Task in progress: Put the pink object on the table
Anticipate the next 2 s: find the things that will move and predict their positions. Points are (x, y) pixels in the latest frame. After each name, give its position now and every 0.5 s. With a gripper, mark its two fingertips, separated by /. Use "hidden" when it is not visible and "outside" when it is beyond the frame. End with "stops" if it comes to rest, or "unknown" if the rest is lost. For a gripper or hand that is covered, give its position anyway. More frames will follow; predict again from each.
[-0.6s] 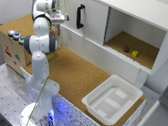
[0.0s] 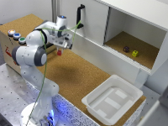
small pinkish-red block: (59, 53) (62, 57) (65, 61) (67, 62) (67, 62)
gripper: (63, 50)/(60, 49) (66, 54)/(63, 53) (69, 58)/(67, 56) (71, 59)/(68, 57) (73, 56)/(67, 52)

